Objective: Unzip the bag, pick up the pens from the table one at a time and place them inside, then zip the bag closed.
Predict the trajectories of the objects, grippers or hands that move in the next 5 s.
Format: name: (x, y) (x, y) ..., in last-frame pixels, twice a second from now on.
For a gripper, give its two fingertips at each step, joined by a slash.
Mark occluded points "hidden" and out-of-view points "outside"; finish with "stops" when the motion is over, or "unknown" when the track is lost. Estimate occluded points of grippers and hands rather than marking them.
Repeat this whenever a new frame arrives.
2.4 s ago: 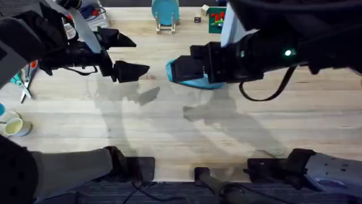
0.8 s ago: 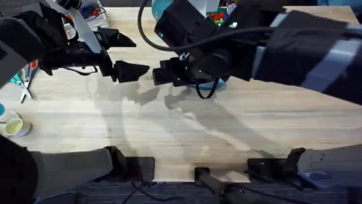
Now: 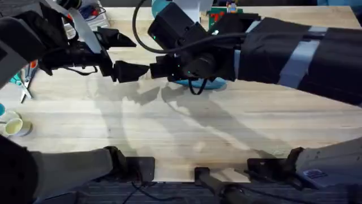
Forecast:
robot's right gripper: (164, 71)/(192, 69) (164, 72)/(191, 69) (166, 69)/(191, 68) (169, 67)/(193, 69) (173, 68)/(194, 70) (186, 67)/(187, 68) (187, 68)/(187, 68) (187, 66)/(187, 66) stops

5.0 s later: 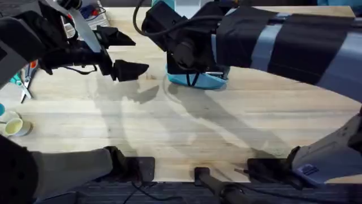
robot's left gripper: (136, 44)/(147, 63) (147, 48)/(156, 66) (164, 49)/(170, 68) (171, 49)/(176, 67) (173, 53)/(176, 68) (175, 60)/(175, 60) stops
robot's right gripper: (186, 65)/(186, 65) (186, 65)/(186, 65) (186, 65)/(186, 65) (185, 65)/(186, 65) (185, 65)/(186, 65) (185, 65)/(185, 65) (186, 66)/(186, 66) (187, 66)/(187, 66) (190, 66)/(190, 66) (197, 68)/(197, 68) (200, 63)/(200, 63)

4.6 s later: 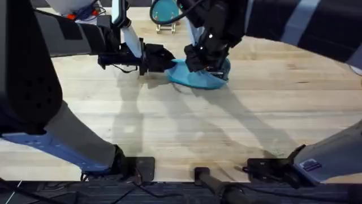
robot's right gripper: (198, 68)/(198, 68) (200, 63)/(200, 63) (211, 67)/(211, 67) (223, 68)/(223, 68) (228, 69)/(228, 69) (241, 70)/(241, 70) (244, 71)/(244, 71) (256, 79)/(257, 79) (265, 78)/(265, 78) (261, 77)/(268, 78) (254, 74)/(282, 77)

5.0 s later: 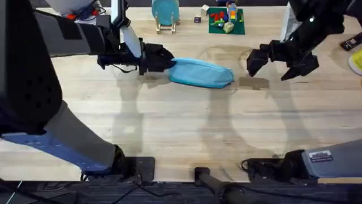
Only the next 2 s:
robot's left gripper: (175, 60)/(175, 60) (175, 57)/(176, 64) (173, 51)/(178, 70) (168, 46)/(173, 66) (150, 41)/(163, 63)
robot's right gripper: (254, 74)/(282, 77) (262, 59)/(292, 64) (266, 56)/(298, 60) (267, 57)/(299, 62) (255, 59)/(285, 62)

